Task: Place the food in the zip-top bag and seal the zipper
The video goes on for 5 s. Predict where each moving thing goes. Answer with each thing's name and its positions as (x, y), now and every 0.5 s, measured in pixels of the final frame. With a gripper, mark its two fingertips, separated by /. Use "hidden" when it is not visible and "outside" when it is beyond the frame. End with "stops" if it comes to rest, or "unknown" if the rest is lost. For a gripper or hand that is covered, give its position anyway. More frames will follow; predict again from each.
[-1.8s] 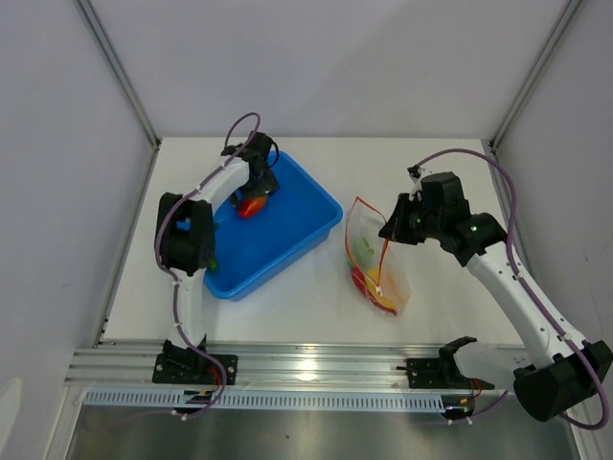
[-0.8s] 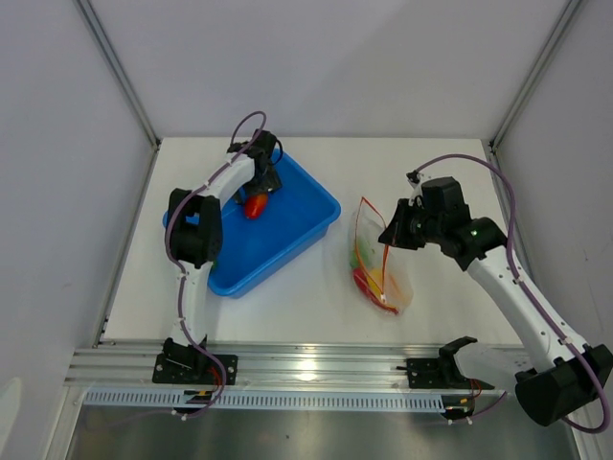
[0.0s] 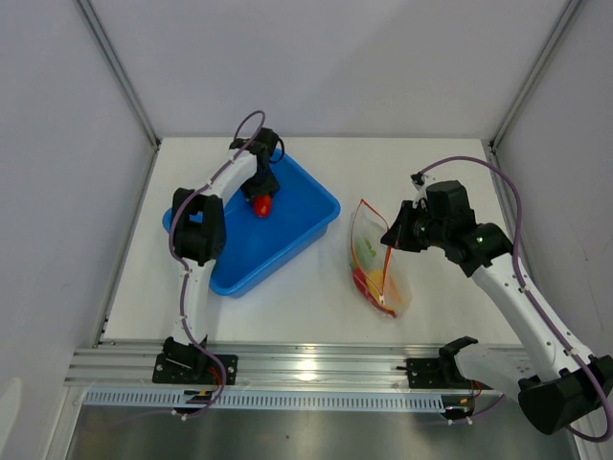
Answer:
clear zip-top bag with orange zipper: (377, 262) (377, 262) (377, 261) (377, 261) (373, 263) (368, 264) stops
red-orange mango: (262, 202) (259, 207) (271, 202) (318, 214) (340, 235) (346, 247) (350, 243) (360, 271) (365, 287) stops
robot's left gripper: (254, 204)/(269, 198) (253, 205)/(267, 199) (257, 206)/(274, 200) (309, 213)/(324, 212) (335, 242)/(349, 238) (337, 250)/(353, 242) (340, 246)/(356, 237) (338, 245)/(367, 229) (333, 235)/(362, 222) (306, 214)/(335, 203) (245, 218)/(273, 199)

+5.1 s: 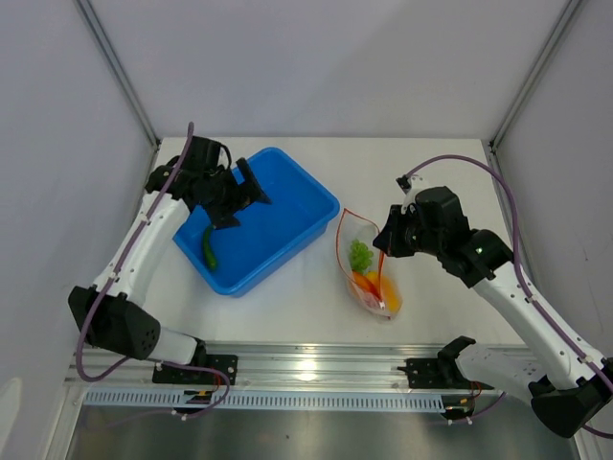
green chili pepper: (208, 246) (208, 246) (207, 246) (206, 244) (210, 242) (212, 238) (238, 210) (284, 180) (333, 180) (359, 195) (366, 220)
robot's left gripper: (241, 222)/(269, 202) (209, 224)/(240, 210) (183, 222)/(216, 221) (189, 245)/(219, 247) (205, 259)/(218, 259) (207, 260)/(217, 260) (220, 232)/(231, 230) (286, 208)/(294, 207) (334, 200)/(339, 203) (359, 217)/(365, 220) (365, 237)/(370, 239)
robot's right gripper: (374, 242)/(374, 242) (374, 242)/(374, 242) (370, 248)/(370, 248) (374, 257)/(374, 257) (376, 257)/(376, 257) (376, 257)/(376, 257) (377, 252)/(377, 252) (372, 250)/(372, 250) (367, 242)/(367, 242) (368, 239)/(368, 239) (373, 239)/(373, 239)

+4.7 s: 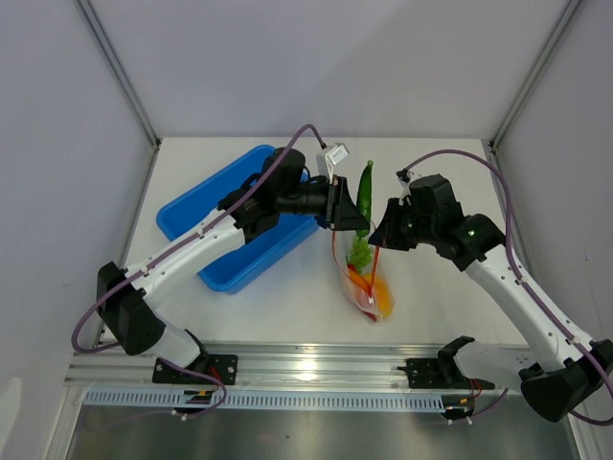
clear zip-top bag with orange zipper: (363, 266) (364, 266) (365, 266) (366, 264) (368, 263) (371, 263) (374, 263) (372, 266) (375, 268) (382, 285) (371, 307)
red-orange mango: (360, 289) (361, 292) (362, 294) (362, 293) (363, 292) (364, 291) (364, 288) (363, 288) (365, 290) (373, 305) (362, 332)
green chili pepper: (364, 200) (367, 232) (370, 263) (371, 279) (374, 281) (379, 281) (384, 280) (383, 281) (388, 284) (394, 305) (382, 332)
green grape bunch: (359, 254) (361, 255) (362, 256) (363, 255) (365, 254) (368, 255) (370, 255) (370, 258) (372, 258) (376, 281) (367, 304)
red chili pepper: (360, 294) (361, 294) (361, 294) (361, 294) (362, 295) (363, 297) (362, 299) (359, 300) (361, 304) (367, 326) (354, 352)
yellow fruit: (379, 294) (381, 296) (383, 297) (384, 298) (386, 299) (386, 301) (383, 303) (379, 305) (381, 309) (388, 329) (377, 356)
robot's left gripper: (364, 223)/(370, 225) (363, 242)/(369, 244) (357, 246)/(373, 254) (340, 233)/(361, 243) (316, 239)/(340, 248) (353, 236)/(355, 237) (361, 234)/(361, 234) (363, 236)/(363, 236) (363, 237)/(363, 237) (341, 221)/(360, 240) (364, 241)/(357, 281)
robot's right gripper: (370, 240)/(370, 240) (375, 238)/(375, 238) (379, 236)/(379, 236) (379, 238)/(379, 238) (379, 240)/(379, 240) (378, 246)/(388, 247) (369, 270)/(394, 266) (369, 290)/(391, 285) (390, 281)/(390, 281) (393, 287)/(393, 287) (381, 310)/(381, 310)

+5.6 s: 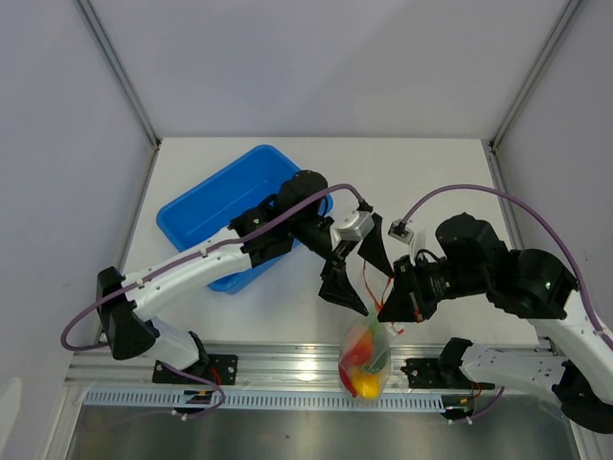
clear zip-top bag with orange zipper: (368, 333) (367, 339) (369, 339) (360, 311) (346, 298) (341, 292) (339, 290) stops
red-orange mango: (358, 348) (359, 347) (362, 341) (353, 318) (346, 309) (341, 305) (338, 304) (336, 306) stops
green chili pepper: (378, 347) (379, 347) (382, 343) (367, 311) (360, 301) (355, 297) (352, 297) (349, 300) stops
green grape bunch: (364, 326) (364, 326) (360, 322) (334, 304) (319, 302) (314, 300) (311, 299) stops
red chili pepper: (346, 373) (347, 372) (350, 368) (349, 338) (344, 329) (342, 326) (340, 325) (338, 327) stops
yellow fruit: (366, 380) (368, 380) (370, 375) (375, 337) (368, 322) (364, 317) (361, 316) (359, 320) stops
robot's left gripper: (393, 279)/(370, 313) (397, 300)/(374, 326) (384, 309)/(383, 312) (368, 288)/(368, 288) (361, 283)/(361, 283) (354, 273)/(354, 273) (350, 260)/(361, 281) (374, 242)/(377, 263) (382, 256)/(383, 268) (379, 258)/(381, 270) (379, 263)/(380, 269)
robot's right gripper: (378, 316)/(378, 316) (379, 318)/(379, 318) (382, 315)/(382, 315) (374, 303)/(394, 294) (384, 280)/(396, 277) (380, 276)/(380, 276) (378, 273)/(378, 273) (374, 276)/(374, 276) stops

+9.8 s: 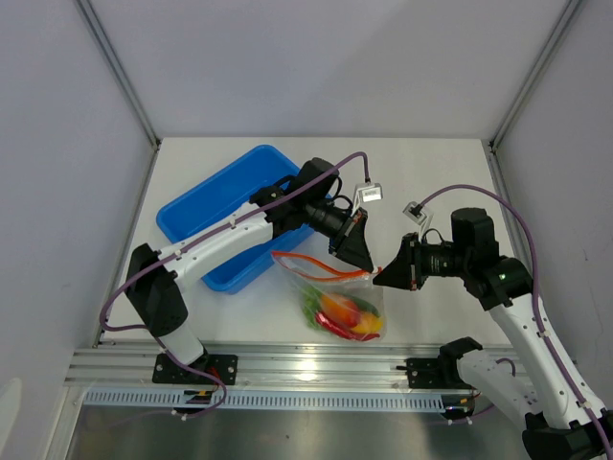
yellow fruit: (365, 323) (365, 324) (365, 324) (365, 324) (365, 323) (372, 318) (375, 317) (373, 317) (372, 317) (371, 313) (369, 309)
robot's left gripper: (373, 269)/(373, 269) (372, 265)/(374, 271) (373, 266)/(374, 269) (373, 266)/(374, 268) (373, 268)/(373, 268) (373, 266)/(373, 266) (365, 271)/(365, 271) (365, 269)/(365, 269) (365, 268)/(365, 268) (364, 265)/(364, 265) (355, 261)/(355, 261)
robot's right gripper: (373, 280)/(373, 280) (372, 279)/(372, 279) (372, 279)/(372, 279) (371, 279)/(371, 279) (369, 276)/(369, 276) (373, 271)/(373, 271) (378, 267)/(378, 267) (372, 267)/(375, 265) (370, 268)/(370, 268) (375, 261)/(375, 261) (382, 256)/(382, 256)

